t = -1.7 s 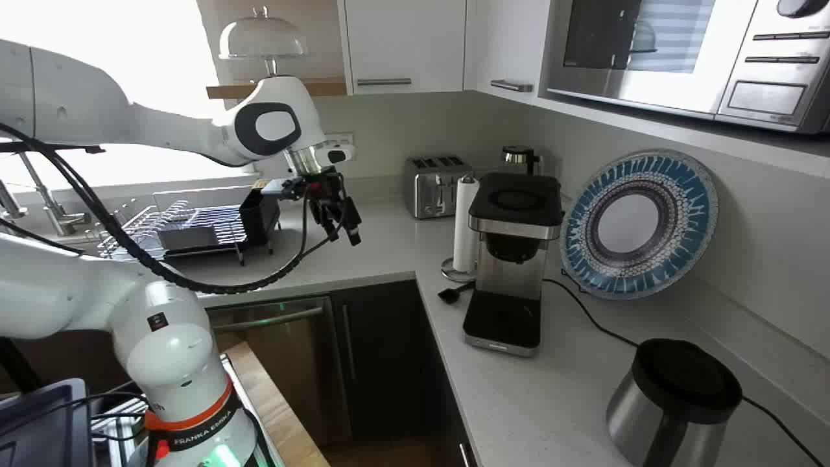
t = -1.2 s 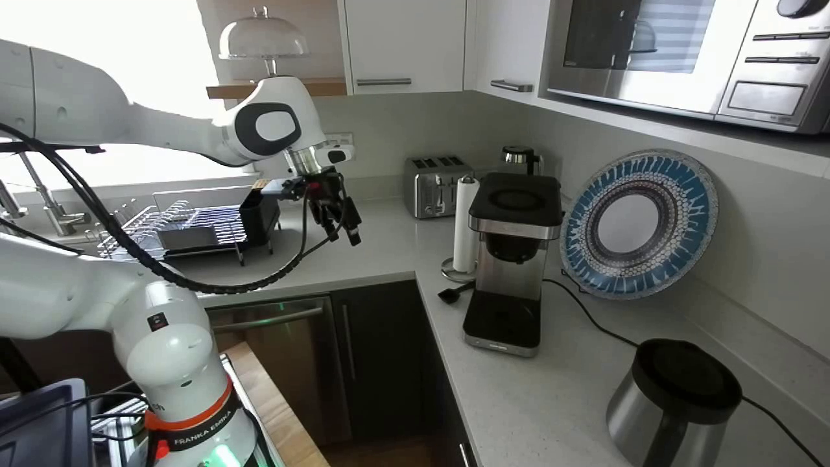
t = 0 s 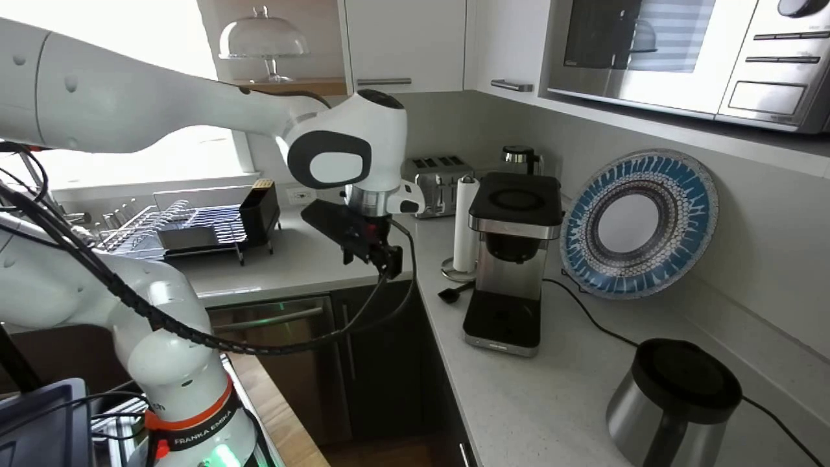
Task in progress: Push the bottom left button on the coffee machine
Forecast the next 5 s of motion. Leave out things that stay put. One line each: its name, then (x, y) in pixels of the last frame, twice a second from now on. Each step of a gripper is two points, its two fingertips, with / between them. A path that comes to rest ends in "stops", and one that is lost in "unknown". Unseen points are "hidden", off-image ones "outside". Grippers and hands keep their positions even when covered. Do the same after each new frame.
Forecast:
gripper: (382, 287)/(350, 266) (392, 322)/(361, 290) (404, 339)/(380, 301) (408, 335)/(384, 297) (435, 338)/(417, 302) (456, 344)/(449, 330) (470, 350)/(470, 349) (479, 352)/(479, 351) (483, 351)/(483, 351) stops

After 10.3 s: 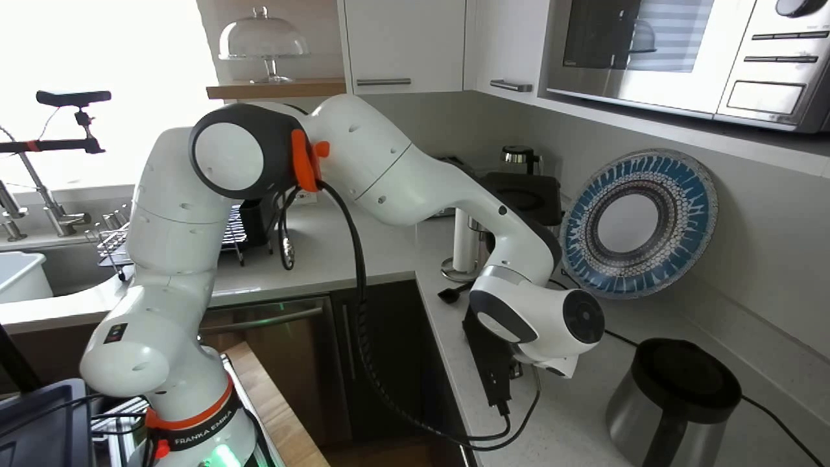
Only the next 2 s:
gripper: (488, 353)/(488, 353) (496, 363)/(496, 361) (491, 359)/(477, 331) (464, 332)/(436, 297) (456, 316)/(427, 288)

